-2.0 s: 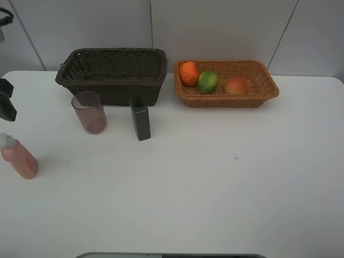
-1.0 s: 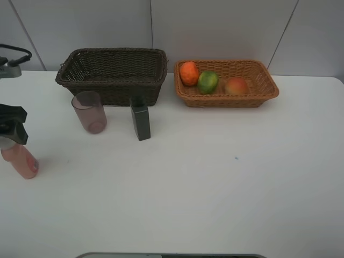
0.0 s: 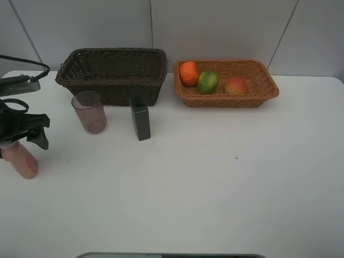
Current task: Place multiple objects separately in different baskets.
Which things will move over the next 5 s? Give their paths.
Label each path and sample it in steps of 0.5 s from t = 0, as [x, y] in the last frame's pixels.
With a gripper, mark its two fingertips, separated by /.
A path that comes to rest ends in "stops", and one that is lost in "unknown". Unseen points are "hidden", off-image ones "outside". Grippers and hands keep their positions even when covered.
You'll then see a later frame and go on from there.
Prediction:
pink bottle with white cap: [19, 157] [22, 156] [23, 155] [19, 136] [13, 90] [56, 56] [88, 54] [100, 63] [110, 68] [109, 65] [109, 65]
robot gripper: [6, 154]/[46, 149] [11, 156]/[39, 153] [14, 156]/[36, 154] [9, 137]/[33, 135] [3, 92]/[28, 91] [45, 55]/[68, 57] [78, 51]/[98, 54] [91, 60]/[109, 62] [93, 67]/[119, 67] [87, 53]/[118, 54] [67, 71]/[101, 71]

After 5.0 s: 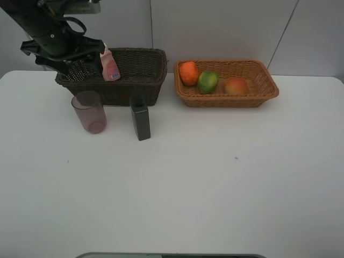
translucent purple cup: [90, 112] [90, 112] [90, 112] [90, 112] [86, 113] [85, 112] [80, 110] [76, 77] [106, 48] [128, 51] [131, 66]
robot gripper: [66, 73]/[100, 73] [52, 93]/[89, 91] [51, 109]/[86, 105] [59, 117]/[91, 111] [69, 118]/[83, 114] [72, 118]/[81, 114] [66, 116]/[75, 111] [59, 80]/[69, 73] [90, 51]/[99, 44] [114, 52]/[123, 48] [119, 66]/[127, 64]

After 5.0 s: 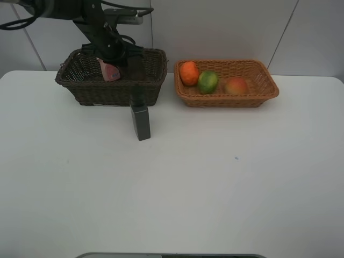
robot gripper: [119, 67]/[127, 65] [113, 68]/[136, 66] [107, 54]/[135, 55] [115, 45]/[142, 55] [123, 60]/[154, 63] [117, 81]/[153, 80] [117, 98]/[155, 99] [123, 110]/[160, 110] [127, 117]/[159, 114] [130, 118]/[155, 115] [131, 119]/[148, 118]

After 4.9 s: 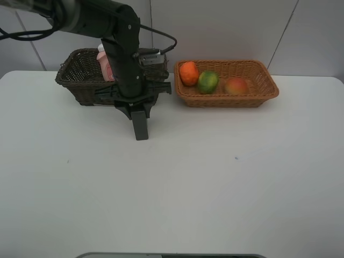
dark rectangular bottle: [139, 115] [139, 114] [135, 102] [135, 59] [137, 34] [141, 49] [142, 62] [144, 68] [146, 66] stops
robot gripper: [131, 119]/[148, 118] [131, 119]/[149, 117] [126, 105]/[146, 105] [125, 61]/[146, 62] [127, 36]/[147, 38] [132, 52]/[149, 54] [133, 64]/[150, 66] [132, 67]/[151, 70] [126, 49]/[153, 54] [102, 35]/[136, 43] outside

